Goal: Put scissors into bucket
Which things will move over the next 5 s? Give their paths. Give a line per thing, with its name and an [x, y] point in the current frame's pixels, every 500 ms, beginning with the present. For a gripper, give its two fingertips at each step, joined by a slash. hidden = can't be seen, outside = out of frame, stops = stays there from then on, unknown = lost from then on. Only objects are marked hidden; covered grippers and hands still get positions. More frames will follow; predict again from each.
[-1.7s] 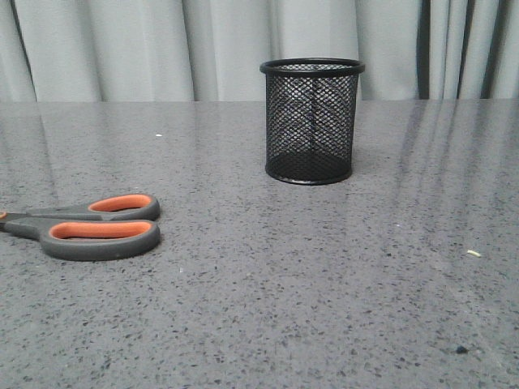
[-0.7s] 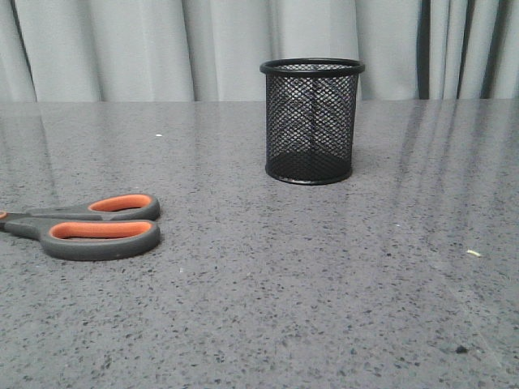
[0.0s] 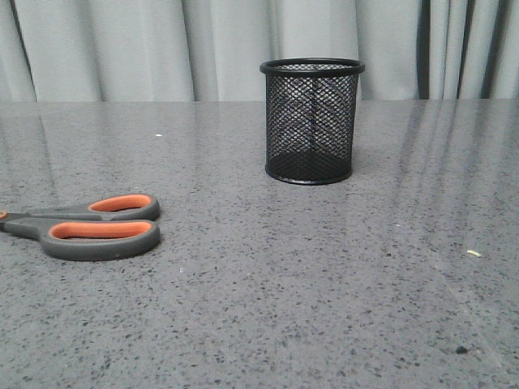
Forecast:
robot's left gripper: outside outside outside outside outside outside outside outside [1, 187]/outside [23, 204]/outside [32, 202]/outside

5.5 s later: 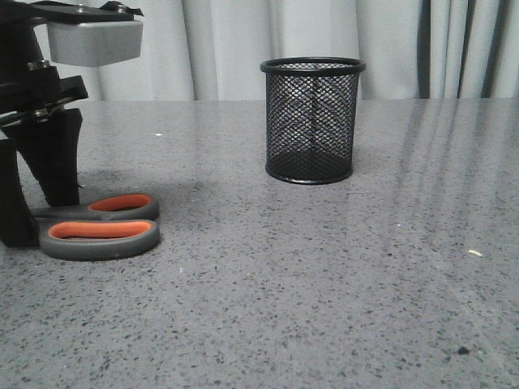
grey and orange scissors: [53, 226] [60, 222] [101, 94] hidden hidden hidden hidden hidden hidden [377, 4] [359, 24]
robot's left gripper: [36, 212]/outside [29, 217]/[4, 232] [78, 102]/[64, 112] outside outside outside stops

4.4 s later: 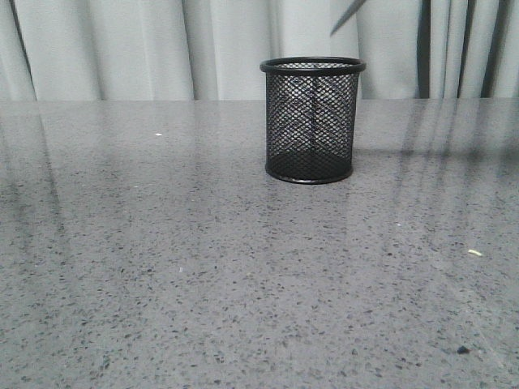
grey and orange scissors: [381, 0] [363, 20] [344, 41] [332, 57] [333, 64] stops
black mesh bucket: [311, 120] [307, 118] [303, 116] stops

